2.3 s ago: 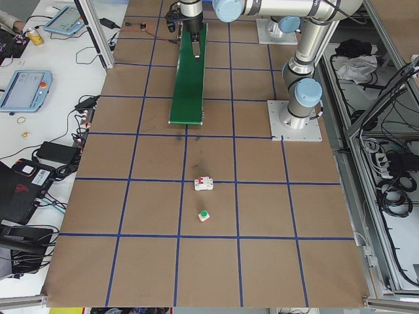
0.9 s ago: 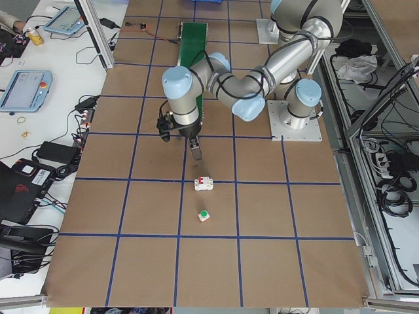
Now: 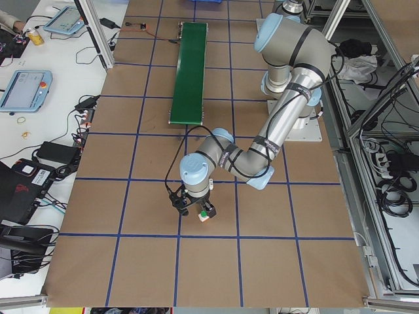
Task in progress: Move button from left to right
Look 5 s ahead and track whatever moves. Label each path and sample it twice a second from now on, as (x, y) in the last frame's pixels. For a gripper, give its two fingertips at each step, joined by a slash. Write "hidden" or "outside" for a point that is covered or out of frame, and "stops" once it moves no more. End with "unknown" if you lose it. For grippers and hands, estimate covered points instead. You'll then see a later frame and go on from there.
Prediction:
green push button with white base: (204, 216) (204, 216) (204, 216) (204, 216) (203, 216) (203, 215) (200, 194) (196, 160) (190, 116) (185, 80) (187, 91)
left gripper: (212, 217)/(206, 207) (211, 220)/(204, 211) (209, 223)/(203, 214) (208, 223)/(203, 215) (208, 221)/(203, 214) (209, 221)/(203, 214) (206, 198)/(200, 192) (201, 161)/(194, 157) (196, 115)/(188, 113) (191, 79)/(182, 78) (191, 89)/(183, 89)

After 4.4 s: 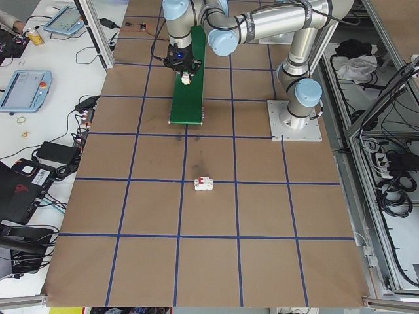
green push button with white base: (185, 78) (186, 89) (187, 97) (186, 99) (184, 101) (183, 103) hidden hidden hidden (189, 65) (189, 59)
left gripper: (191, 77)/(182, 77) (191, 87)/(183, 87) (191, 95)/(183, 95) (190, 98)/(182, 97) (189, 100)/(180, 100) (189, 101)/(179, 100) (193, 100)/(179, 97) (195, 91)/(182, 88) (196, 72)/(188, 69) (197, 54)/(195, 49) (198, 46)/(197, 42)

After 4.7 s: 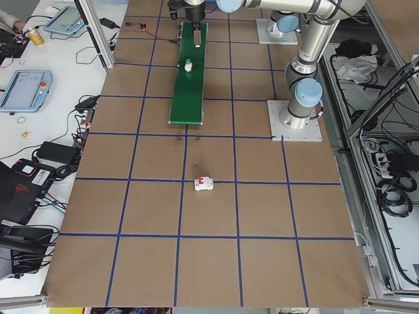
green push button with white base: (189, 65) (189, 56) (190, 46) (191, 39) hidden hidden hidden hidden hidden hidden hidden

